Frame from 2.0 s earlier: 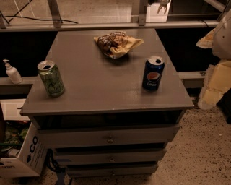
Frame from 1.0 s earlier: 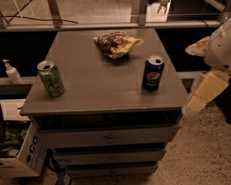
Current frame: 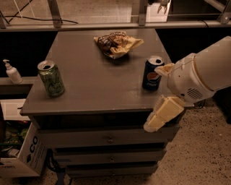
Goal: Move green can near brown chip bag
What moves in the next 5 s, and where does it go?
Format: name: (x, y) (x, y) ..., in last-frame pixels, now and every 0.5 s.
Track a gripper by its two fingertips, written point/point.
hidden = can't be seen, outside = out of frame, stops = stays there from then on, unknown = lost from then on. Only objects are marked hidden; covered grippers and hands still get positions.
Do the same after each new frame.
robot gripper: (146, 128)/(155, 70) (126, 121)/(142, 69) (106, 113)/(128, 68) (92, 108)/(118, 68) (92, 108)/(117, 67) (85, 110)/(105, 68) (77, 112)/(93, 69) (64, 112)/(80, 69) (51, 109)/(70, 69) (43, 103)/(61, 69) (39, 91)/(52, 72)

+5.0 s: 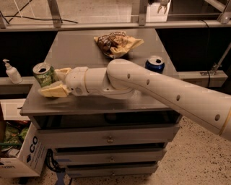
green soda can: (48, 79) (54, 76) (61, 72) (79, 67) (97, 65) (98, 64) (101, 61) (108, 56) (111, 53) (113, 52) (114, 52)
robot gripper: (39, 91)/(52, 72) (46, 87)/(59, 68) (53, 82)/(66, 64) (72, 77)/(85, 59) (89, 74)/(103, 57) (90, 73)/(104, 56) (93, 69)/(108, 53) (99, 62)/(115, 48) (102, 57)/(118, 46) (104, 55)/(120, 45) (105, 55)/(121, 45)

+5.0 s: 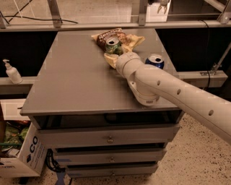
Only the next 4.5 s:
green soda can: (114, 52) (116, 52) (118, 51) stops
robot gripper: (105, 55)/(121, 45) (106, 54)/(123, 45) (109, 53)/(127, 44) (104, 59)/(140, 44) (100, 64)/(141, 46) (96, 70)/(136, 49) (92, 76)/(131, 53) (89, 79)/(126, 53) (86, 81)/(123, 52) (84, 82)/(121, 52)

